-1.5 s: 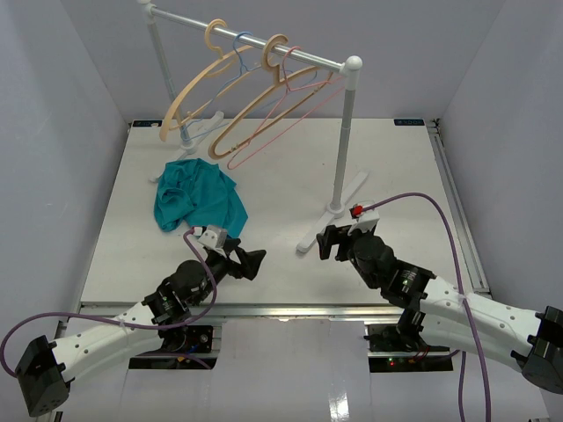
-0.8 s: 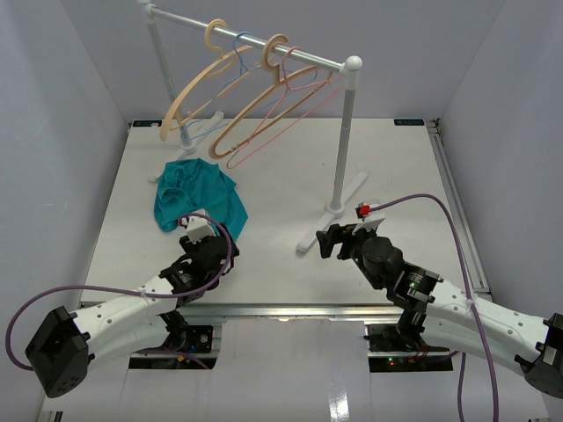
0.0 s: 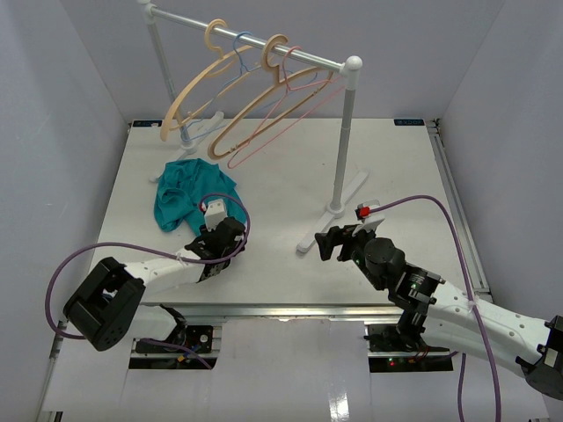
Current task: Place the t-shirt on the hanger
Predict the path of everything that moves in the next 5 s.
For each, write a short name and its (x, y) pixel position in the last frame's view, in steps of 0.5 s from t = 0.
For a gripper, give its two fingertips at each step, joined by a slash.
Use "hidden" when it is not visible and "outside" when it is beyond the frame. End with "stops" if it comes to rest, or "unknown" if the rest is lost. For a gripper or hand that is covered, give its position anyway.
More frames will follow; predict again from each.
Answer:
teal t-shirt: (199, 196) (198, 196) (198, 196) (198, 197) (203, 201) (262, 243) (262, 243) (262, 242) (260, 241) (263, 241) (263, 247)
robot's left gripper: (220, 242)/(235, 237) (235, 243)/(235, 243) (267, 231)/(280, 230) (227, 236)/(243, 233) (261, 237)/(261, 237) (284, 233)/(306, 238) (219, 242)/(237, 237) (216, 243)/(216, 243) (198, 230)/(198, 230) (187, 217)/(187, 217) (196, 233)/(219, 221)
robot's right gripper: (316, 234)/(343, 226) (316, 234)/(343, 226) (317, 233)/(344, 226) (317, 233)/(344, 226) (317, 234)/(344, 227) (316, 235)/(344, 227) (296, 236)/(322, 224) (269, 230)/(289, 220) (273, 218)/(273, 218) (306, 229)/(307, 229) (312, 266)/(318, 263)

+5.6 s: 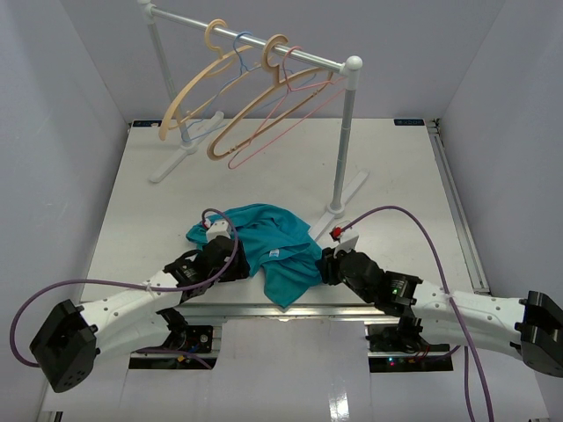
robot's left gripper: (229, 268)/(247, 266) (235, 268)/(253, 268) (239, 268)/(257, 270) (239, 268)/(246, 268) (238, 258)/(238, 258) (231, 253)/(231, 253) (230, 251)/(230, 251) (234, 255)/(234, 255) (236, 256)/(236, 256) (234, 257)/(234, 257) (231, 254)/(249, 254)
robot's right gripper: (316, 262)/(324, 258) (320, 261)/(328, 257) (320, 260)/(329, 256) (321, 259)/(330, 255) (313, 259)/(325, 252) (284, 245)/(300, 235) (291, 265)/(305, 254) (275, 252)/(288, 240) (259, 255)/(269, 243) (261, 242)/(261, 242) (252, 238)/(252, 238)

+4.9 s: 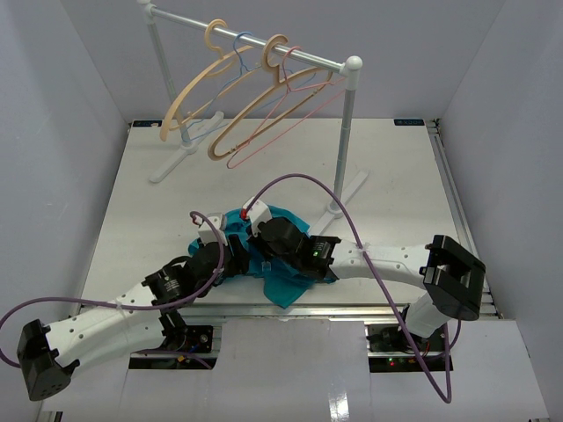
robot's left gripper: (230, 254)/(248, 253) (234, 253)/(254, 252) (235, 257)/(245, 256) (236, 252)/(236, 252) (233, 253)/(233, 253) (238, 253)/(238, 253) stops
robot's right gripper: (253, 238)/(253, 237) (252, 239)/(252, 239) (254, 237)/(254, 237) (261, 234)/(261, 233) (257, 211)/(275, 202) (241, 145)/(265, 143) (240, 144)/(262, 144) (253, 142)/(271, 142) (258, 146)/(275, 146) stops

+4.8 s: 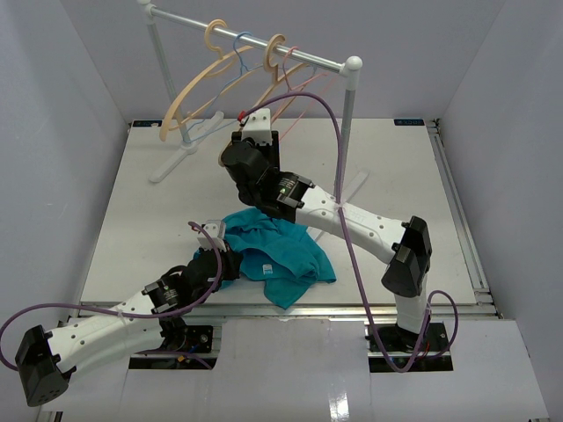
pink wire hanger: (287, 111) (285, 107) (294, 95) (302, 104) (308, 159) (313, 224) (310, 244) (312, 252) (314, 254) (289, 253) (271, 245)
robot's left gripper: (240, 254)/(240, 254) (240, 254)/(240, 254) (240, 254)/(240, 254) (240, 254)/(240, 254) (244, 251)/(244, 251) (252, 242)/(252, 242) (243, 236)/(243, 236) (235, 230)/(235, 230) (239, 229)/(239, 229) (250, 231)/(250, 231) (261, 225)/(261, 225)
robot's right gripper: (252, 145)/(271, 144) (267, 151)/(276, 150) (288, 145)/(288, 145) (310, 150)/(310, 150) (328, 211)/(328, 211) (343, 256)/(344, 255) (339, 277)/(340, 277) (353, 284)/(353, 283) (353, 285)/(354, 285) (322, 280)/(322, 280) (304, 269)/(304, 269)

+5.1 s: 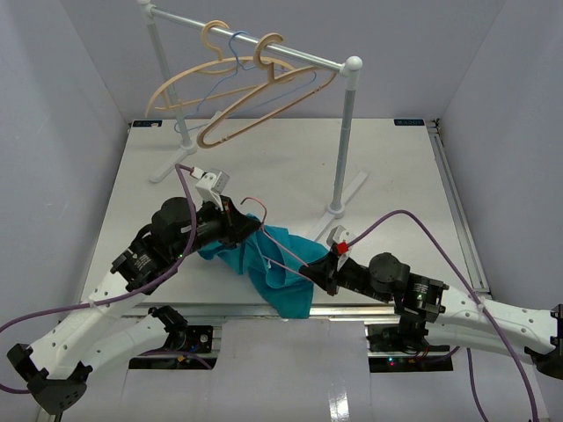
teal t-shirt: (268, 259) (267, 266) (263, 254) (262, 256) (260, 258) (256, 264) (253, 266) (249, 270) (238, 276) stops
pink wire hanger: (267, 243) (267, 245) (274, 233) (274, 240) (275, 247) (269, 258) (266, 262) (263, 267) (261, 266) (259, 247) (251, 233)
robot's left gripper: (261, 224)/(261, 224) (254, 228)/(264, 234) (244, 227)/(260, 240) (233, 202)/(244, 226) (250, 228)/(253, 253) (253, 230)/(255, 256) (261, 241)/(261, 264) (265, 257)/(265, 263) (262, 265)/(262, 265) (255, 247)/(255, 247) (247, 226)/(247, 226)
robot's right gripper: (300, 267)/(300, 267) (297, 269)/(298, 269) (306, 261)/(306, 261) (306, 269)/(306, 269) (307, 275)/(307, 275) (304, 284)/(304, 283) (304, 286)/(304, 286) (302, 287)/(302, 287) (301, 282)/(301, 281) (317, 259)/(331, 243) (306, 249)/(320, 240)

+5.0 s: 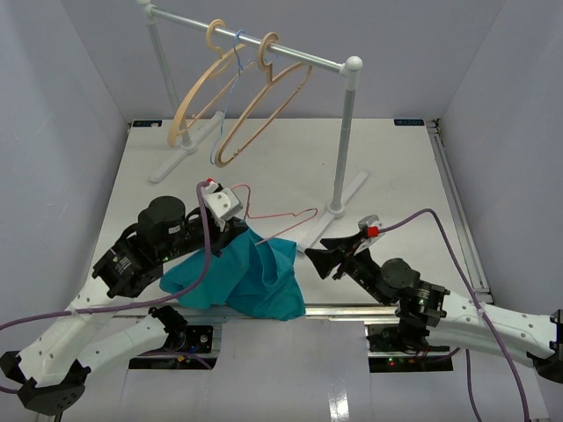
teal t-shirt: (239, 276) (241, 275) (241, 274) (241, 274) (246, 275) (248, 277) (257, 285) (263, 291) (266, 292) (267, 293) (271, 292)
pink wire hanger: (250, 232) (246, 234) (245, 231) (243, 234) (246, 250) (248, 255) (252, 274) (259, 281) (261, 283) (261, 285) (267, 285)
robot's left gripper: (247, 226)/(247, 226) (244, 226)/(244, 226) (242, 222)/(242, 222) (239, 224)/(239, 224) (245, 246)/(245, 246) (247, 249)/(247, 249) (258, 270)/(258, 270) (264, 278)/(264, 278) (267, 279)/(267, 279) (266, 280)/(266, 280) (266, 269)/(267, 283)
robot's right gripper: (306, 249)/(320, 240) (281, 261)/(295, 251) (270, 264)/(285, 256) (286, 257)/(286, 257) (332, 230)/(333, 230) (330, 229)/(330, 229) (312, 254)/(320, 245) (308, 264)/(316, 248) (268, 264)/(272, 246) (255, 268)/(255, 264) (260, 265)/(261, 264)

